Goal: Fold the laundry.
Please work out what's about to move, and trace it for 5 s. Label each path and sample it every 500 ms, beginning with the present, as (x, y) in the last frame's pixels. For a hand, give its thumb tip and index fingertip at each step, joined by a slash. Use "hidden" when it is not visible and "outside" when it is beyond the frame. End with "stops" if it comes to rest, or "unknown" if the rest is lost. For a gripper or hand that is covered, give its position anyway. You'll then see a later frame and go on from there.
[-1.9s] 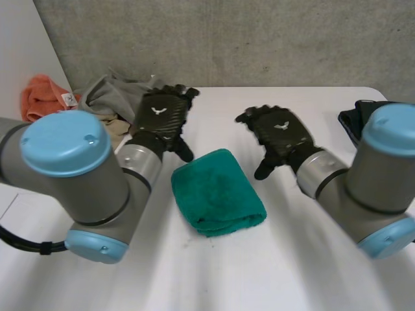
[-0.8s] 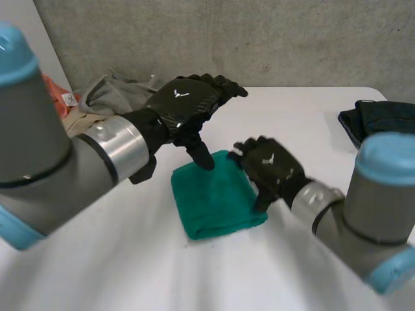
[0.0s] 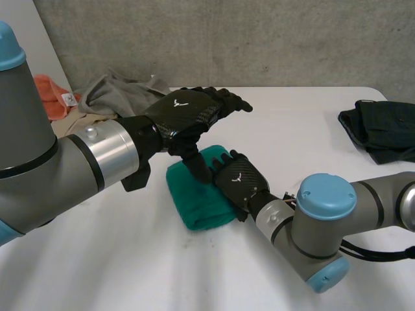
green towel: (209, 188) (207, 165) (313, 97) (387, 89) (393, 113) stops
khaki shorts: (88, 130) (88, 130) (88, 130) (88, 130) (88, 130) (88, 130) (88, 130) (89, 132) (49, 96) (100, 146) (132, 178)
gray towel: (127, 102) (127, 102) (127, 102) (127, 102) (127, 102) (127, 102) (127, 102) (127, 102) (123, 89) (127, 97) (130, 101)
left robot hand: (207, 179)/(250, 109) (201, 174)/(243, 104) (195, 169)/(235, 96) (191, 165)/(228, 92) (190, 163)/(227, 90) (181, 139)/(213, 64) (82, 96)/(90, 38) (77, 137)/(80, 106) (14, 52)/(13, 29) (133, 130)/(148, 88) (173, 189)/(190, 132)
right robot hand: (241, 218)/(211, 171) (235, 183)/(213, 151) (339, 112)/(326, 77) outside outside outside (271, 179)/(245, 126) (286, 199)/(257, 148) (288, 200)/(260, 149) (301, 181)/(275, 128) (290, 180)/(266, 127)

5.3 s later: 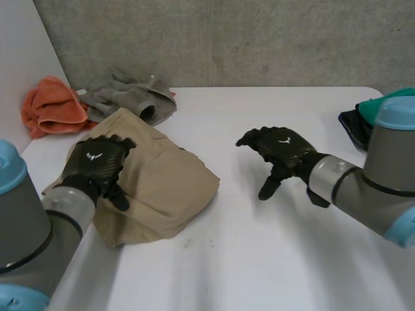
khaki shorts: (136, 180) (136, 180) (127, 170) (202, 192) (235, 211) (235, 209) (235, 209) (237, 199) (236, 153) (231, 97) (235, 133)
left robot hand: (124, 207)/(134, 144) (117, 218)/(122, 194) (89, 167)/(95, 146) (129, 169)/(139, 141) (178, 203)/(190, 166) (183, 230)/(194, 193) (187, 236)/(197, 204) (176, 200)/(183, 179) (151, 113)/(156, 95) (137, 53)/(143, 35) (145, 152)/(158, 126)
right robot hand: (262, 196)/(238, 144) (218, 192)/(204, 146) (204, 180)/(198, 157) (294, 154)/(276, 131) (302, 180)/(285, 155) (302, 173)/(291, 149) (305, 181)/(291, 154) (315, 181)/(299, 155) (325, 134)/(309, 110) (317, 56)/(307, 33) (308, 143)/(290, 118)

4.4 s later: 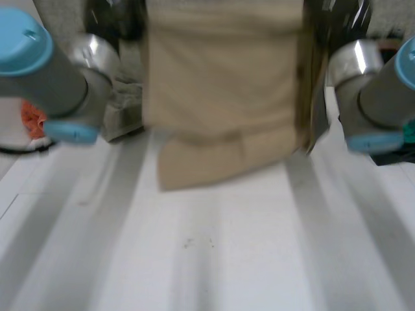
khaki shorts: (230, 89) (234, 126) (237, 162) (237, 196) (237, 216) stops
left robot hand: (135, 34)/(140, 16) (144, 132)/(155, 108) (155, 205)/(174, 174) (179, 176)/(206, 139) (207, 162)/(237, 129) (209, 170)/(228, 149) (201, 176)/(217, 159) (171, 161)/(196, 139) (193, 170)/(214, 148) (174, 173)/(198, 152) (167, 176)/(192, 152)
right robot hand: (319, 39)/(310, 16) (310, 125)/(293, 101) (306, 202)/(282, 175) (323, 239)/(291, 210) (333, 262)/(294, 231) (331, 257)/(293, 226) stops

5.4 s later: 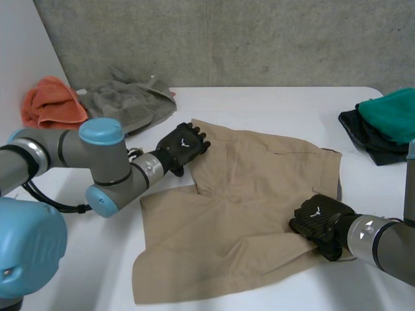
khaki shorts: (237, 216) (234, 212) (228, 212) (227, 212) (227, 212) (227, 212) (227, 211) (225, 210) (224, 209) stops
left robot hand: (180, 174)/(208, 144) (168, 164)/(190, 139) (162, 143)/(185, 111) (176, 163)/(193, 140) (175, 172)/(194, 149) (174, 171)/(192, 151) (162, 168)/(179, 147) (145, 163)/(161, 134) (141, 189)/(155, 157) (168, 301)/(186, 262) (173, 302)/(191, 263)
right robot hand: (331, 257)/(292, 225) (335, 252)/(297, 220) (335, 253)/(297, 221) (335, 252)/(297, 221) (335, 255)/(296, 223) (335, 255)/(296, 223) (335, 255)/(296, 223) (332, 253)/(296, 220) (318, 237)/(293, 209) (312, 218)/(297, 196) (311, 218)/(296, 195)

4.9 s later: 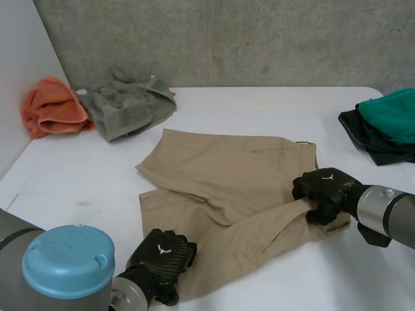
khaki shorts: (224, 206) (224, 206) (224, 206) (224, 207) (234, 195) (243, 183) (253, 172) (268, 173) (257, 167) (241, 169) (238, 176)
left robot hand: (172, 301)/(191, 262) (173, 305)/(195, 267) (168, 306)/(192, 265) (154, 303)/(180, 255) (161, 253)/(184, 202) (167, 203)/(188, 149) (174, 153)/(192, 97) (173, 173)/(191, 115) (162, 160)/(178, 100) (187, 153)/(203, 96) (215, 168)/(231, 117)
right robot hand: (311, 218)/(296, 195) (311, 219)/(296, 196) (314, 224)/(298, 200) (324, 236)/(303, 209) (329, 221)/(310, 186) (334, 206)/(317, 164) (339, 191)/(324, 141) (357, 198)/(347, 170) (283, 179)/(269, 161) (250, 165)/(236, 131) (275, 169)/(264, 122)

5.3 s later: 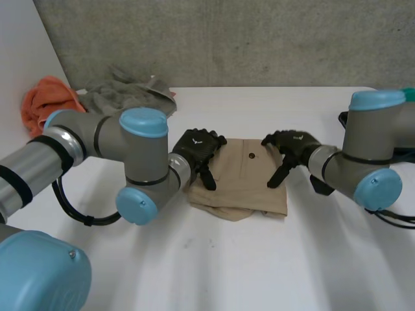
green towel: (394, 115) (394, 115) (394, 115) (394, 116) (394, 118) (394, 119) (394, 122) (396, 126) (396, 118) stops
khaki shorts: (238, 178) (238, 177) (237, 175) (257, 158) (311, 126) (365, 93) (388, 93) (391, 114) (397, 137) (396, 143) (396, 149)
left robot hand: (211, 187)/(224, 141) (215, 169)/(258, 105) (218, 189)/(275, 116) (214, 182)/(268, 110) (207, 171)/(255, 98) (199, 161)/(242, 87) (196, 156)/(237, 82) (196, 155)/(237, 81) (196, 156)/(238, 80) (197, 158)/(238, 83) (197, 159)/(238, 85)
right robot hand: (271, 185)/(263, 143) (279, 174)/(263, 120) (253, 206)/(234, 157) (248, 193)/(230, 146) outside outside outside outside outside outside outside

